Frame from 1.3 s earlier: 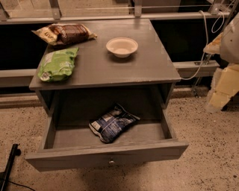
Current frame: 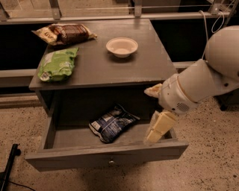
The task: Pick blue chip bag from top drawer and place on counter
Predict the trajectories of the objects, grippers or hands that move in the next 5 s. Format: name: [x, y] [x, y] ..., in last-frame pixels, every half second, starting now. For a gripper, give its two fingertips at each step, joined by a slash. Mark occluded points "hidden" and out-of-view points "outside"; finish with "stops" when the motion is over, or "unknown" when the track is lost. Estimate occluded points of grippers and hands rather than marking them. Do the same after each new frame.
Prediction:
blue chip bag: [113, 123] [113, 123] [113, 123] [113, 123] [113, 123] [112, 123] [111, 123] [111, 122] [109, 119] [114, 114] [125, 106]
robot gripper: [145, 91]/[148, 142] [141, 89]/[138, 137] [138, 87]/[129, 131] [133, 88]/[121, 127] [125, 97]/[118, 126] [122, 103]/[116, 126] [120, 108]/[114, 127] [119, 112]/[112, 126] [119, 109]/[113, 120] [126, 103]/[120, 117] [141, 95]/[132, 110]

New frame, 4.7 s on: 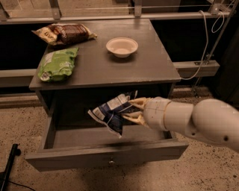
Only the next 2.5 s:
blue chip bag: [115, 112] [134, 99] [161, 78] [157, 57] [140, 41] [141, 42]
robot gripper: [128, 101]/[122, 116] [152, 89]/[142, 102] [184, 69]/[171, 80] [179, 49]/[166, 59] [161, 32]/[149, 41] [161, 32]/[150, 42]

